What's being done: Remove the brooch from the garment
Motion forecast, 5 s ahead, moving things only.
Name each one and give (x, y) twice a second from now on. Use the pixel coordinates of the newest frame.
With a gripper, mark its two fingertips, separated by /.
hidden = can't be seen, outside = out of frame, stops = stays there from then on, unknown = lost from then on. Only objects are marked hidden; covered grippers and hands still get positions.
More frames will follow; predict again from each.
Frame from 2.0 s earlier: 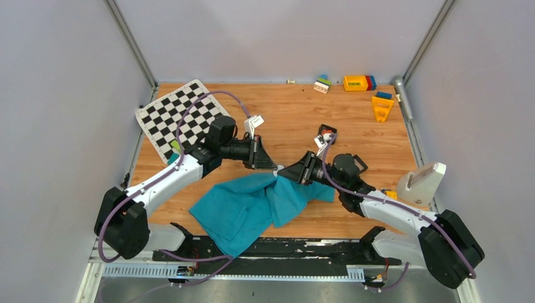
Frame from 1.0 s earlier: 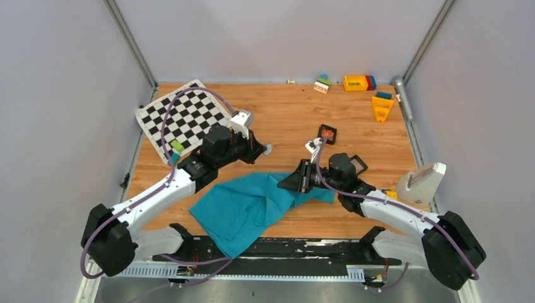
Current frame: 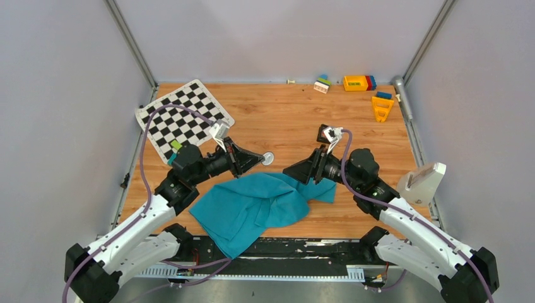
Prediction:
round silver brooch: (267, 158) (277, 169) stops
robot's left gripper: (264, 156)/(264, 156) (274, 166)/(274, 166) stops

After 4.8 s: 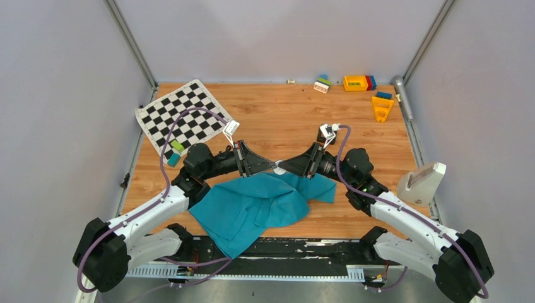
teal garment: (253, 207) (253, 207) (253, 207) (253, 207) (253, 207) (253, 207) (253, 207) (253, 206) (252, 204) (229, 195) (227, 194)
round silver brooch: (279, 167) (279, 166) (278, 162) (277, 158) (276, 155) (275, 159) (279, 165) (287, 170) hidden hidden hidden
robot's left gripper: (276, 164)/(276, 164) (276, 163)/(276, 163) (275, 159)/(275, 159) (274, 156)/(274, 156) (272, 153)/(272, 153) (272, 154)/(272, 154) (271, 162)/(271, 162) (293, 177)/(293, 177) (281, 190)/(281, 190) (246, 166)/(246, 166) (259, 147)/(259, 147)
robot's right gripper: (279, 163)/(281, 162) (280, 161)/(281, 161) (278, 158)/(280, 158) (276, 157)/(279, 156) (274, 153)/(277, 152) (273, 153)/(279, 152) (282, 160)/(293, 159) (310, 171)/(329, 176) (327, 171)/(349, 183) (344, 159)/(361, 177) (348, 156)/(366, 173)

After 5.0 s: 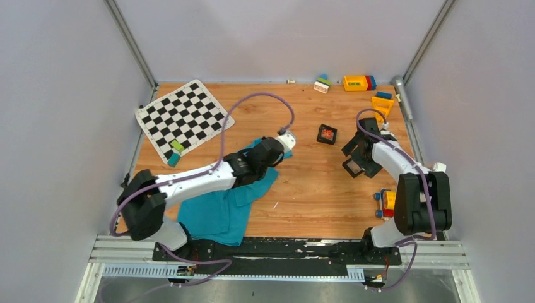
black hinged display frame: (355, 166) (354, 167) (349, 163) (322, 169) (304, 179) (299, 183) (298, 174) (297, 174) (295, 175) (292, 176) (290, 175)
robot's left gripper: (261, 149)/(261, 149) (263, 153)/(263, 153) (265, 154)/(265, 154) (275, 171)/(275, 171) (282, 189)/(282, 189) (281, 182)/(281, 184) (257, 142)/(274, 154) (278, 163)/(286, 167) (279, 165)/(286, 167) (283, 166)/(285, 166) (278, 164)/(278, 164)
robot's right gripper: (348, 156)/(366, 173) (347, 158)/(365, 174) (344, 157)/(358, 169) (315, 166)/(328, 172) (300, 179)/(311, 181) (295, 185)/(307, 186) (295, 176)/(306, 175) stops

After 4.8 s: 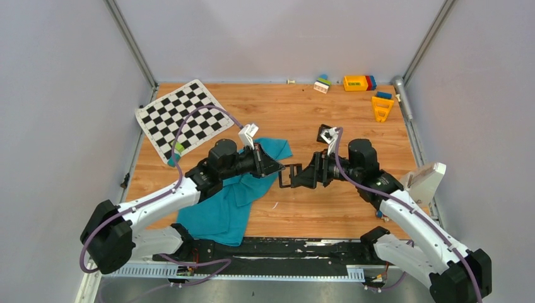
round silver brooch: hidden hidden hidden hidden hidden (256, 173) (259, 177) hidden hidden hidden (269, 180)
black hinged display frame: (291, 176) (287, 175) (285, 174) (288, 174) (297, 169) (305, 167) stops
robot's left gripper: (283, 165)/(283, 165) (273, 165)/(273, 165) (274, 166)/(274, 166) (274, 167)/(274, 167) (256, 162)/(271, 166) (251, 169)/(251, 169) (249, 190)/(250, 190) (245, 166)/(257, 171) (252, 175)/(268, 184) (255, 175)/(261, 179) (261, 169)/(270, 174)
robot's right gripper: (293, 179)/(301, 175) (298, 175)/(312, 174) (298, 182)/(307, 178) (299, 182)/(301, 181) (311, 180)/(313, 180) (317, 172)/(319, 172) (317, 177)/(320, 177) stops

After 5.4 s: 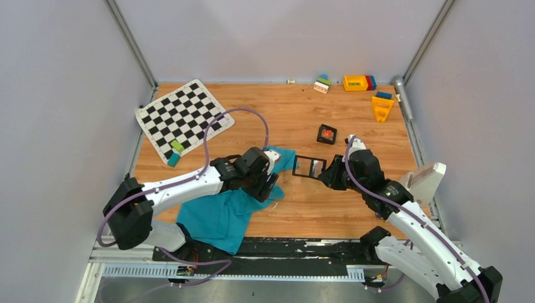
teal garment: (229, 203) (226, 201) (224, 196) stops
black hinged display frame: (309, 167) (309, 167) (311, 170) (314, 175) (317, 178) (319, 181) stops
robot's left gripper: (256, 189)/(268, 197) (227, 183)/(227, 183) (196, 154)/(209, 159) (230, 152)/(251, 161) (262, 173)/(274, 180) (269, 179)/(272, 182) (267, 181)/(267, 181) (268, 185)/(268, 185) (268, 182)/(269, 183) (252, 179)/(257, 181) (258, 180)/(260, 181)
robot's right gripper: (320, 177)/(322, 177) (320, 177)/(322, 177) (321, 181)/(324, 182) (323, 183)/(325, 183) (327, 185)/(329, 186) (326, 185)/(329, 186) (324, 185)/(330, 187) (319, 182)/(327, 184) (307, 183)/(321, 185) (286, 196)/(296, 199) (273, 190)/(280, 192)

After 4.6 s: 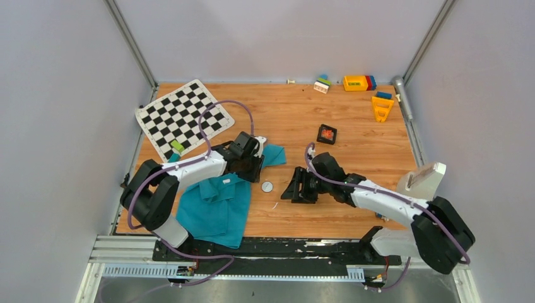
round silver brooch: (267, 187) (266, 187) (264, 188) (262, 190) (261, 191) (260, 193) (257, 202) (253, 213) (252, 215) (251, 216) (250, 220)
robot's left gripper: (254, 179)/(259, 181) (259, 179)/(260, 180) (263, 180)/(263, 180) (266, 182)/(266, 182) (253, 185)/(255, 186) (246, 197)/(249, 198) (248, 222)/(251, 222) (246, 220)/(250, 220) (237, 211)/(240, 211) (236, 201)/(239, 201) (231, 197)/(235, 197)
robot's right gripper: (282, 197)/(291, 200) (272, 191)/(278, 193) (268, 184)/(273, 187) (265, 183)/(270, 186) (267, 189)/(274, 191) (258, 183)/(265, 184) (256, 190)/(260, 190) (254, 211)/(258, 209) (253, 212)/(259, 210) stops

